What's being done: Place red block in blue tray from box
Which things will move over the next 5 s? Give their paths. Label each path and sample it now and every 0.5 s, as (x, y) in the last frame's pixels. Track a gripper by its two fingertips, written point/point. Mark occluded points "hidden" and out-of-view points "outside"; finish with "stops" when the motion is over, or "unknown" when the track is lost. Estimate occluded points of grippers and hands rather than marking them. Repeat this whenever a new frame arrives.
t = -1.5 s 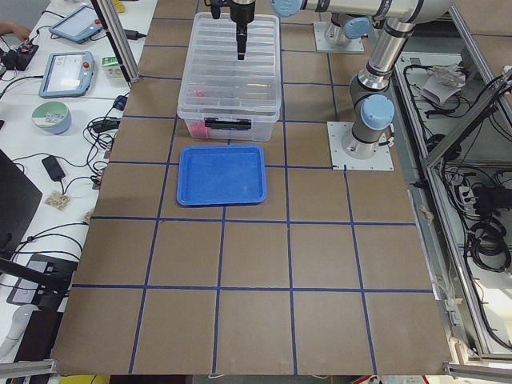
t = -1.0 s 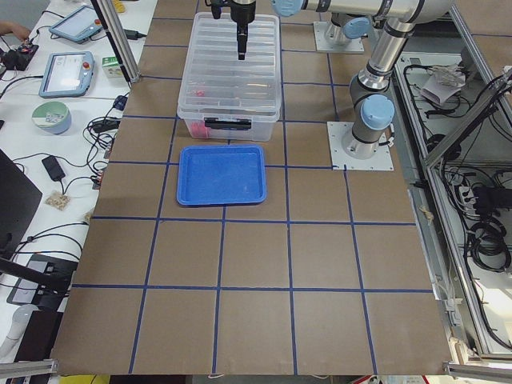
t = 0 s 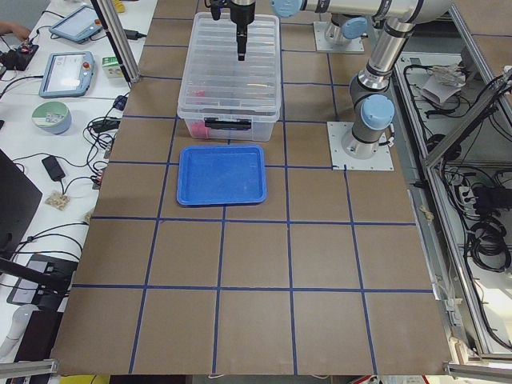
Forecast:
clear plastic box lid: (232, 60) (232, 58) (232, 56) (232, 54) (233, 43) (234, 32) stops
left gripper: (242, 61)/(242, 56) (242, 61)/(242, 56) (242, 61)/(242, 56) (242, 61)/(242, 56) (242, 61)/(242, 56) (242, 61)/(242, 56) (241, 64)/(241, 59) (240, 67)/(240, 62) (240, 77)/(240, 72) (242, 92)/(242, 88) (244, 108)/(244, 104)

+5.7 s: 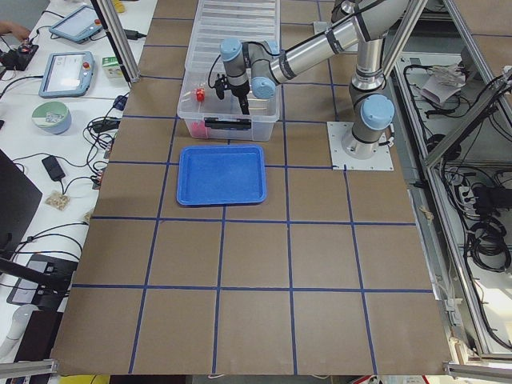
clear plastic box lid: (235, 28) (235, 28) (235, 28) (235, 28) (235, 28) (235, 28) (235, 28) (235, 28) (235, 28) (234, 37) (233, 46)
red block: hidden hidden hidden hidden (231, 101) (227, 92) (223, 99) (224, 130) (225, 161) (227, 168) (229, 175)
left gripper: (246, 116)/(246, 110) (243, 118)/(243, 113) (241, 117)/(241, 111) (240, 113)/(240, 108) (239, 110)/(239, 104) (235, 100)/(235, 94) (232, 107)/(232, 102) (232, 138)/(232, 133) (233, 169)/(233, 164) (229, 164)/(228, 158) (225, 158)/(224, 153)

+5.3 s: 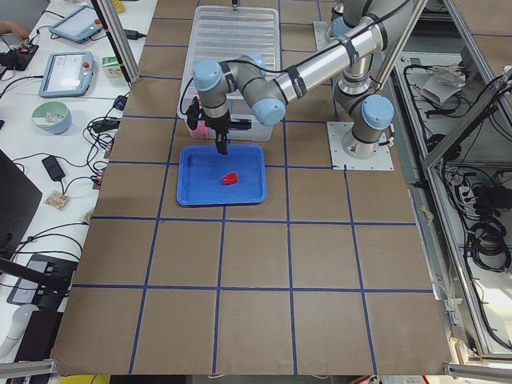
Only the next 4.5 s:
left gripper: (223, 155)/(222, 150) (230, 120)/(229, 114) (236, 84)/(236, 79) (240, 67)/(240, 62) stops

